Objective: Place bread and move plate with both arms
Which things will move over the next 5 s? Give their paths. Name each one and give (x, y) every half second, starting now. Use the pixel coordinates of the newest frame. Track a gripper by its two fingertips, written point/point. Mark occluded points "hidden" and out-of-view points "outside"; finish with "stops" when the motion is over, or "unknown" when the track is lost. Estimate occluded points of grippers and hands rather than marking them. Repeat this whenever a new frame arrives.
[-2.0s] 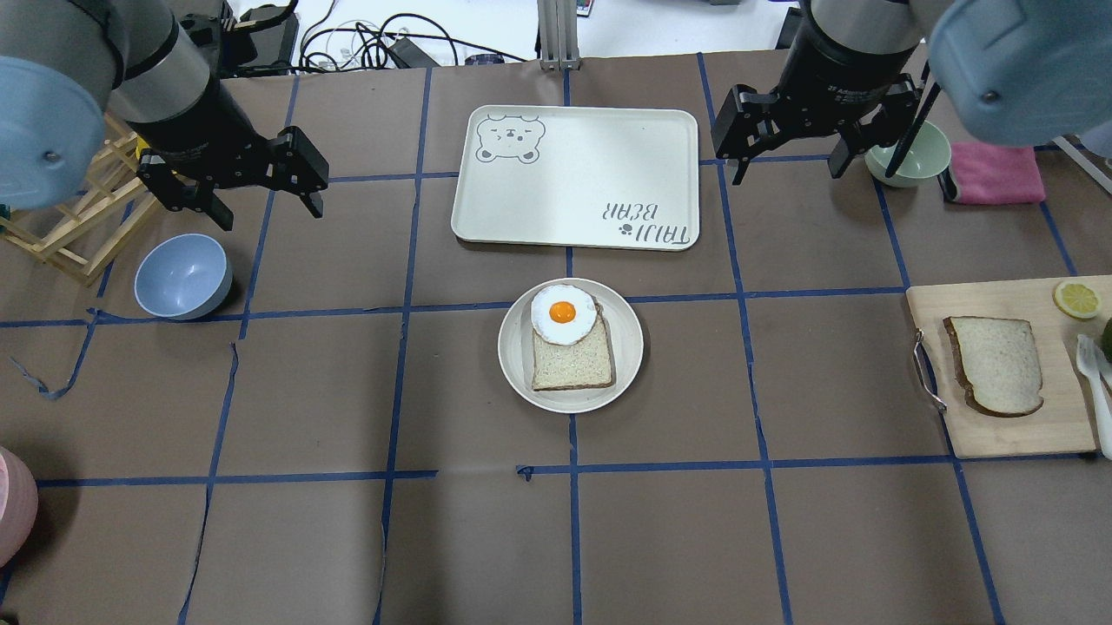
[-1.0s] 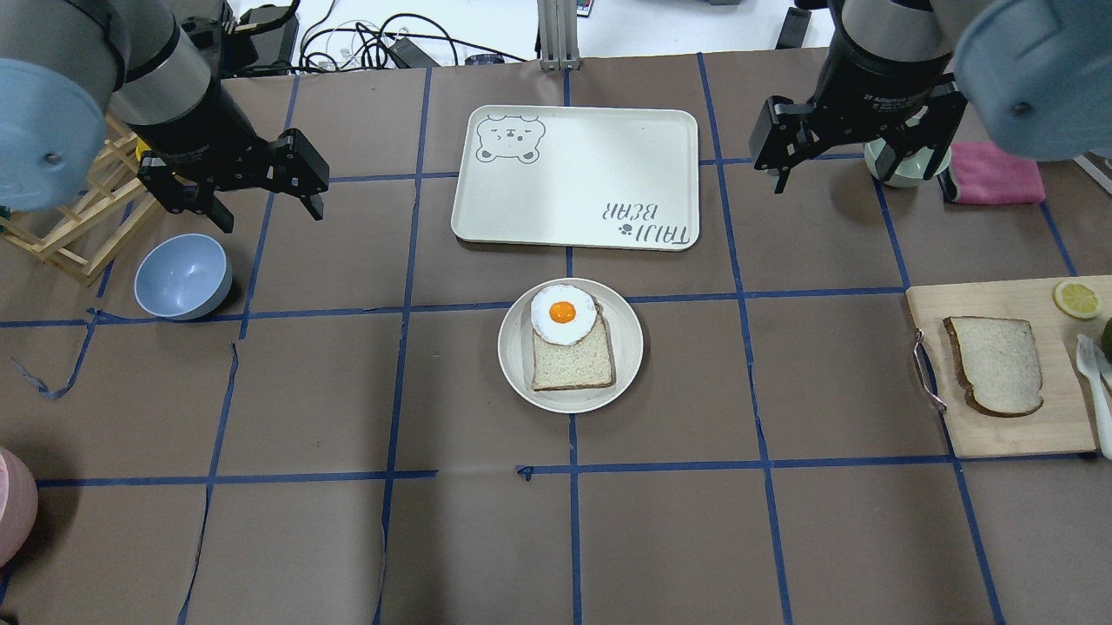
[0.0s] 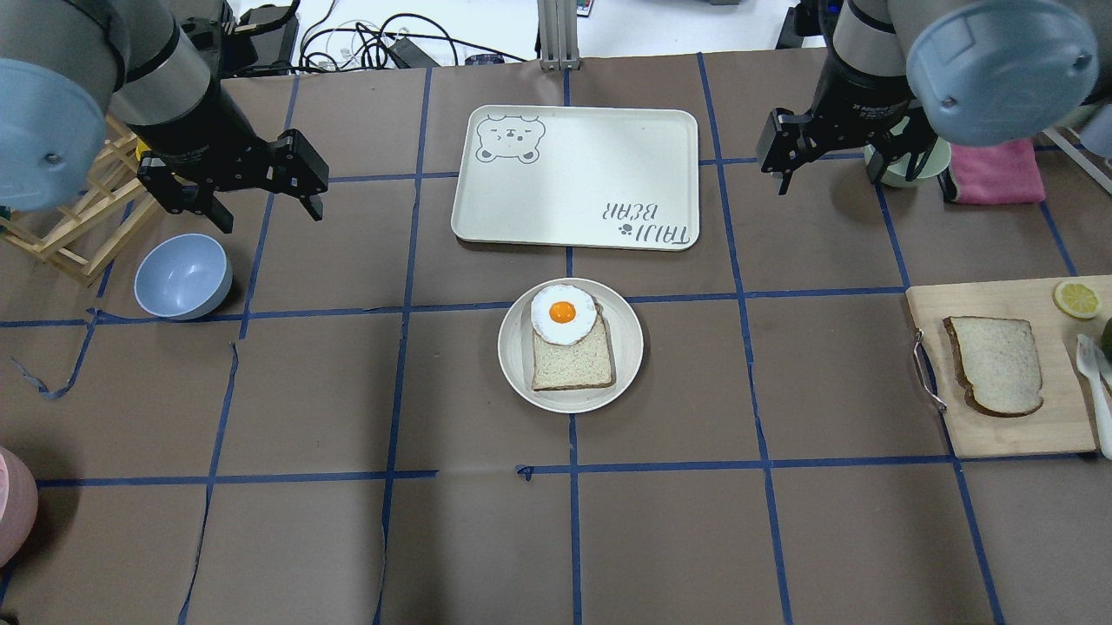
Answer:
robot's right gripper: (788, 185)/(873, 176) (812, 172)/(898, 165) (830, 189)/(914, 183) (876, 269)/(955, 272) (927, 343)/(1002, 349) (962, 368)/(1013, 370) (966, 361)/(1004, 362) (955, 355)/(993, 357) (950, 362)/(986, 362) (959, 368)/(973, 368) (967, 365)/(977, 365)

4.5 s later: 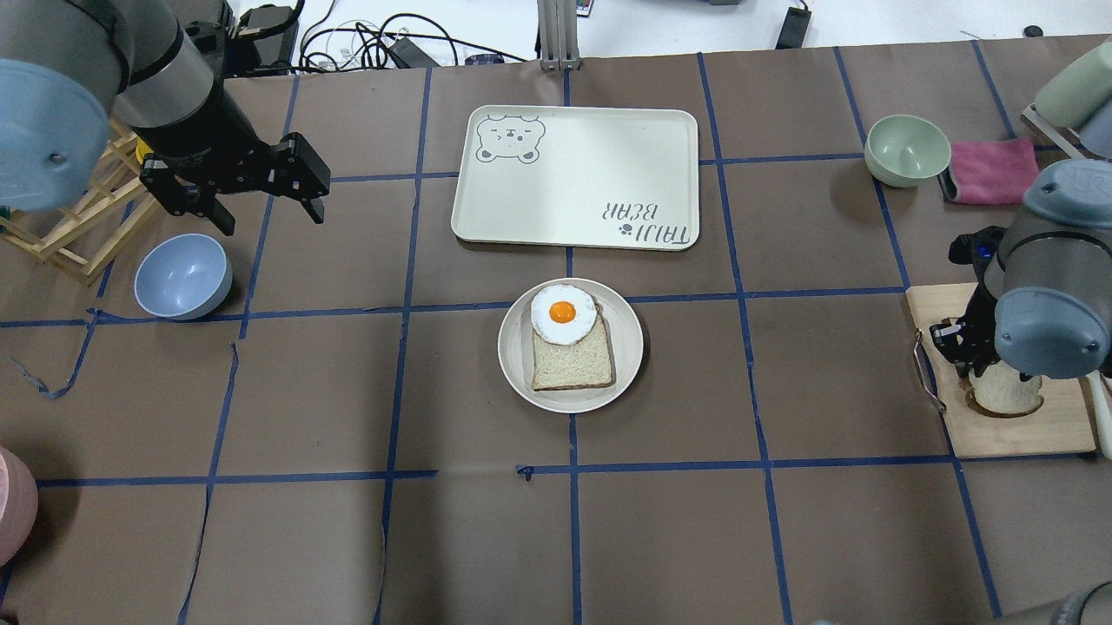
plain bread slice with dark crust: (996, 365) (1002, 366) (1009, 368) (1015, 366) (1020, 358) (1003, 348) (870, 328) (737, 309) (627, 293) hidden hidden
robot's right gripper: (959, 368)/(973, 368) (967, 365)/(977, 365) (973, 366)/(974, 366) (978, 358)/(979, 358) (987, 347)/(987, 347) (974, 314)/(975, 314) (933, 271)/(934, 271) (771, 256)/(772, 256) (603, 270)/(604, 270) (577, 287)/(578, 287) (569, 301)/(570, 301)

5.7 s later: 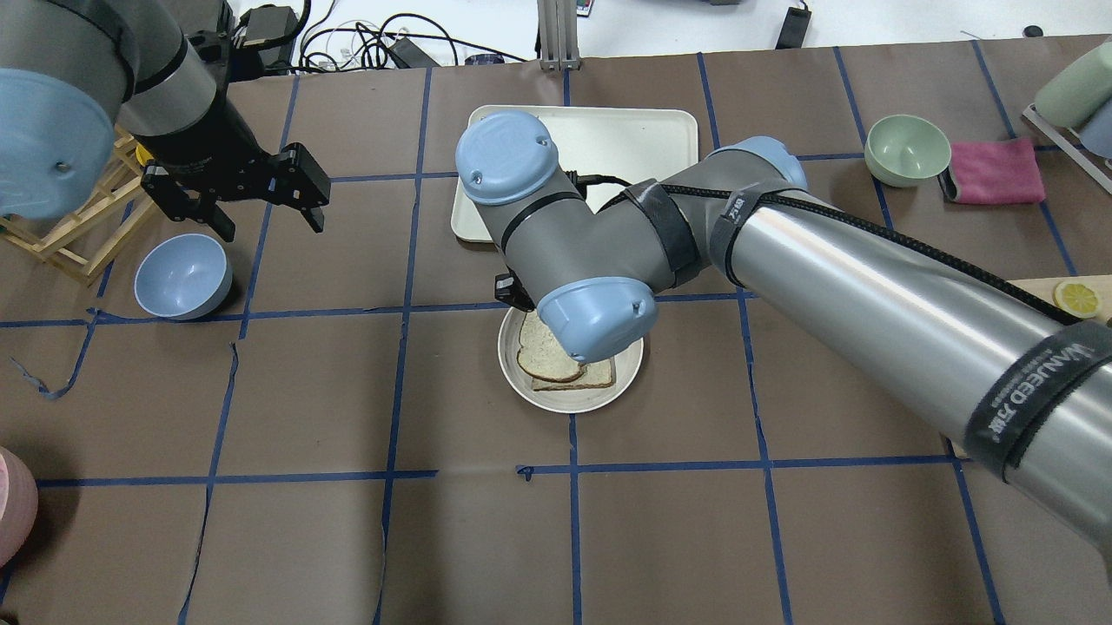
plain bread slice with dark crust: (558, 335) (562, 332) (563, 332) (563, 332) (563, 332) (563, 332) (563, 332) (563, 332) (568, 328) (565, 307) (536, 247)
round white plate: (570, 345) (570, 345) (570, 345) (570, 345) (570, 345) (570, 345) (570, 345) (570, 345) (575, 341) (572, 319) (544, 260)
square base bread slice: (572, 347) (572, 347) (572, 347) (572, 347) (572, 347) (572, 347) (572, 347) (572, 347) (577, 343) (575, 321) (546, 262)
robot's left gripper: (235, 235)/(317, 226) (234, 235)/(316, 226) (245, 242)/(325, 232) (265, 246)/(340, 236) (368, 276)/(432, 270) (437, 294)/(494, 295) (459, 322)/(500, 324) (471, 336)/(510, 337) (502, 336)/(517, 336) (505, 311)/(507, 311) (470, 258)/(472, 258)
robot's right gripper: (559, 310)/(573, 309) (551, 258)/(615, 253) (652, 169)/(731, 161) (726, 148)/(816, 144) (753, 141)/(847, 138) (760, 140)/(854, 137) (759, 141)/(854, 138) (759, 143)/(854, 139) (766, 148)/(861, 144) (772, 143)/(868, 138) (771, 140)/(867, 135)

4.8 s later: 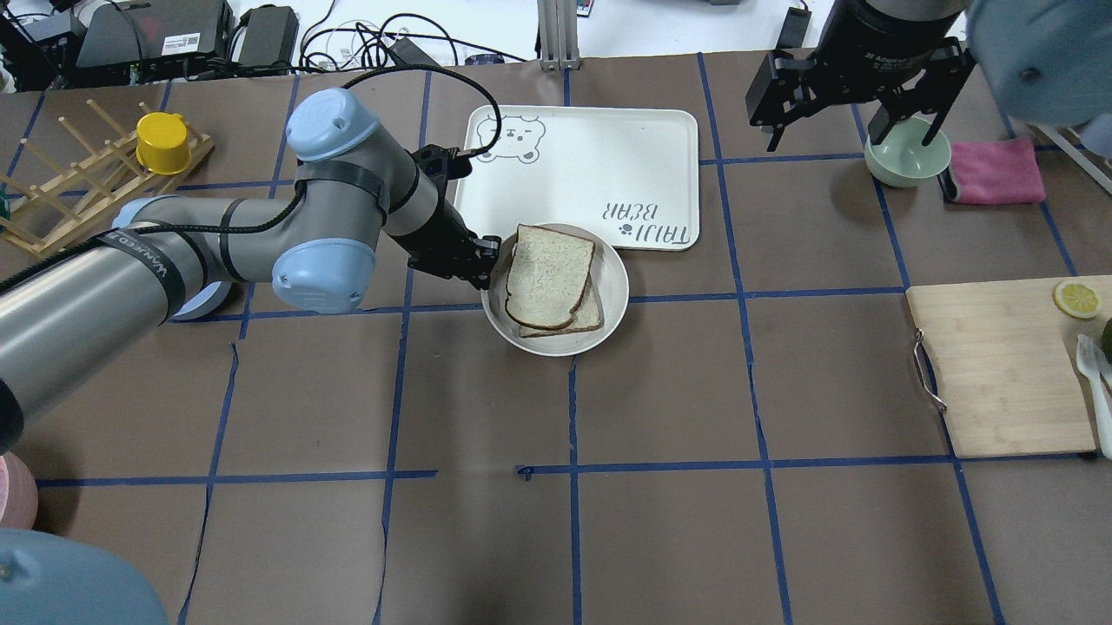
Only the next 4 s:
plain bread slice with dark crust: (547, 276) (534, 220) (539, 177) (559, 167) (572, 170) stops
round white plate: (554, 290) (542, 231) (546, 186) (565, 174) (577, 175) stops
square base bread slice: (558, 292) (544, 234) (548, 191) (566, 178) (579, 179) stops
robot's left gripper: (483, 283)/(484, 283) (465, 218)/(466, 218) (477, 173)/(479, 172) (506, 173)/(507, 173) (494, 166)/(514, 162) (405, 134)/(464, 127) (314, 130)/(384, 117) (244, 181)/(324, 169) (215, 220)/(302, 210)

